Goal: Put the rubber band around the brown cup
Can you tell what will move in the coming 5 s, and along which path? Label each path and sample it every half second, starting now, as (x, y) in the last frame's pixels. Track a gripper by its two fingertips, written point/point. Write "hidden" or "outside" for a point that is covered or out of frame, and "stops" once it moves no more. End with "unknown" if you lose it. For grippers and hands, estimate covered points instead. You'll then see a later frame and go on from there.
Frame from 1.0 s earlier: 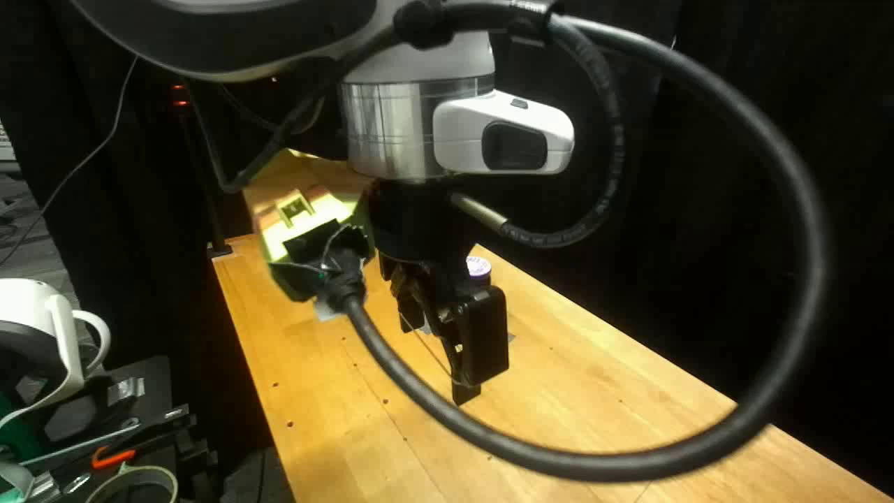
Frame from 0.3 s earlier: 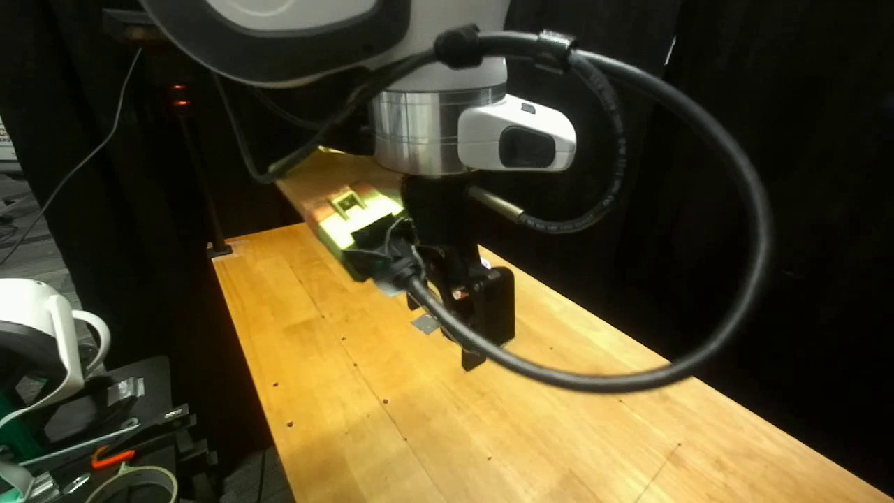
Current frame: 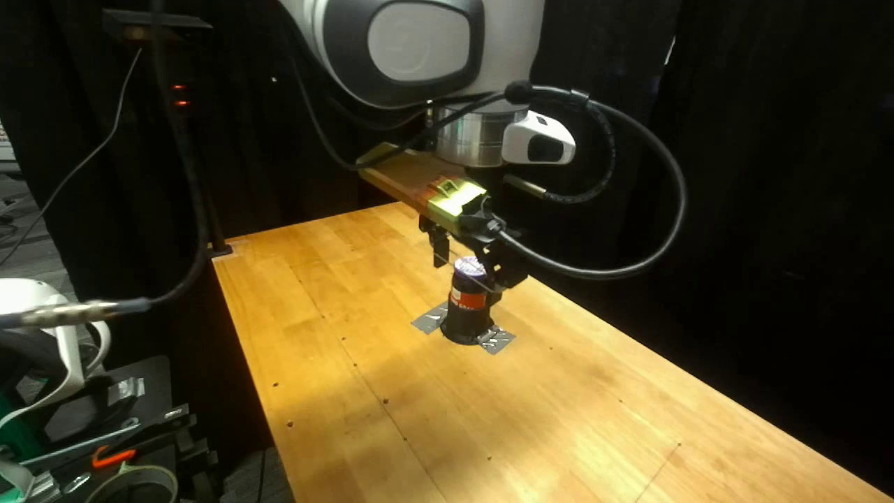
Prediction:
thin rubber band: (465, 279) (481, 273) (487, 261) (490, 263) (485, 269) (474, 275) (464, 279) (460, 282) (441, 293) (447, 291) (460, 282)
gripper: (491, 306)/(441, 270) (503, 294)/(460, 266) (507, 281)/(469, 253) (508, 283)/(474, 255) (503, 290)/(468, 265) (492, 295)/(455, 271) (482, 296)/(442, 276) (483, 293)/(442, 279) (460, 307)/(419, 294) (447, 303)/(429, 298) (462, 282)/(456, 281)

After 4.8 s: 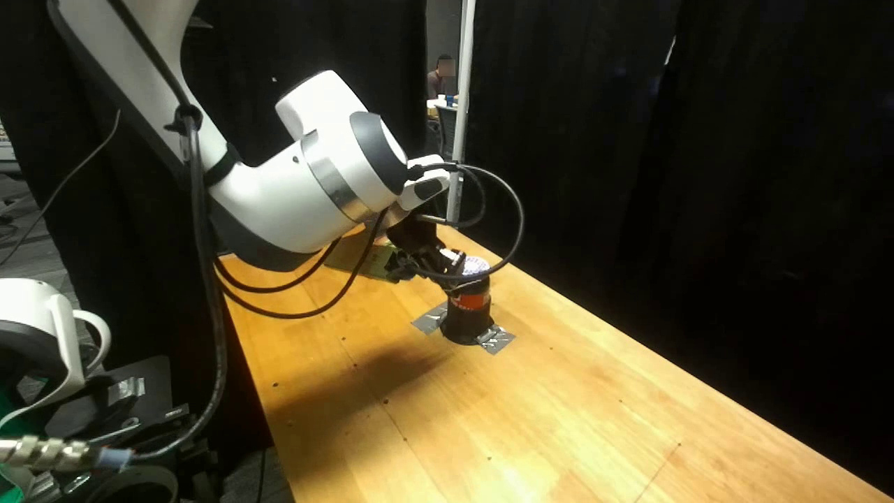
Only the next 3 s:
gripper: (456, 293)/(450, 292) (453, 274)/(447, 273) (444, 272)/(440, 272) (440, 289)/(438, 289) (444, 287)/(442, 286) (451, 245)/(437, 243) (463, 235)/(442, 231)

